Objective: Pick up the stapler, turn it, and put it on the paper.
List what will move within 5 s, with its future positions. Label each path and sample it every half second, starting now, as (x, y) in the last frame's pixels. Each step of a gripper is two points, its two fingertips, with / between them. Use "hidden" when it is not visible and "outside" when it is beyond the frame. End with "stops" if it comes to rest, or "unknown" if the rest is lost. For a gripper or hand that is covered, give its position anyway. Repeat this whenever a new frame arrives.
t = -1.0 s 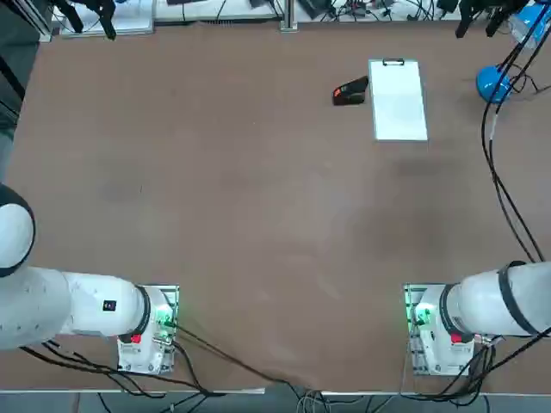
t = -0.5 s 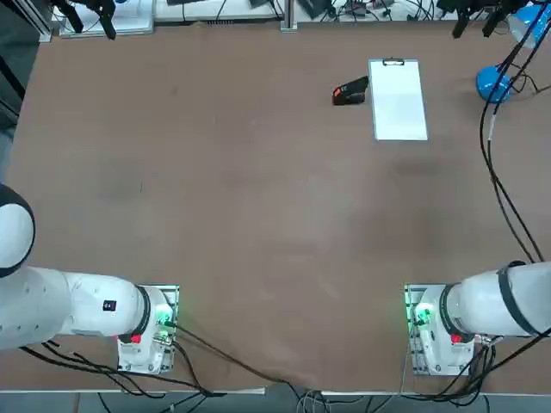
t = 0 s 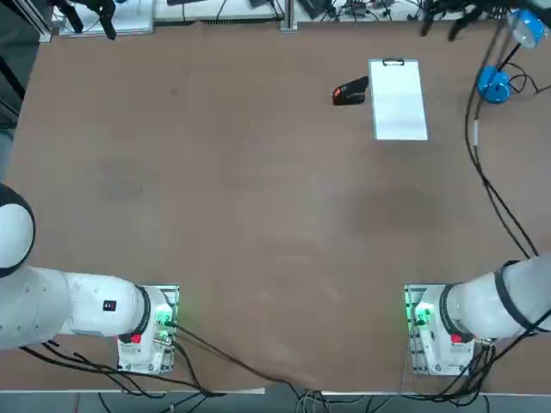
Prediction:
black stapler with red tip: (350, 92) (350, 92) (350, 92) (350, 92) (350, 92) (350, 92) (350, 92) (350, 89) (356, 81) (368, 69) (393, 80)
right gripper: (424, 35)/(451, 40) (381, 55)/(405, 66) (356, 67)/(375, 83) (350, 72)/(364, 89) (352, 76)/(363, 93) (352, 81)/(361, 94) (353, 86)/(360, 96) (353, 83)/(360, 93) (357, 77)/(365, 86) (364, 69)/(375, 75) (387, 79)/(399, 83)

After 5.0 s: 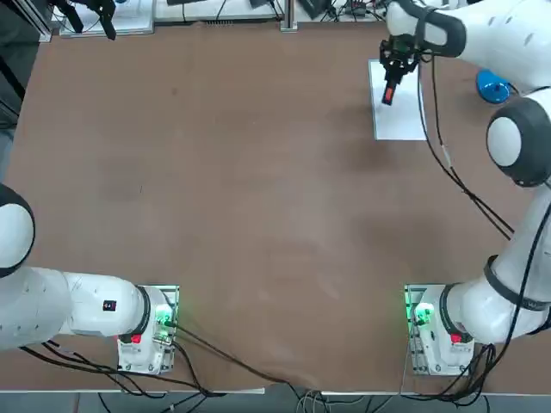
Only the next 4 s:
black stapler with red tip: (393, 80) (399, 88) (403, 91) stops
right gripper: (387, 79)/(399, 83) (393, 89)/(405, 90) (397, 94)/(409, 94) (395, 96)/(408, 97) (392, 96)/(410, 97) (392, 86)/(413, 87) (409, 62)/(431, 61) (430, 43)/(457, 42) (440, 37)/(468, 35)

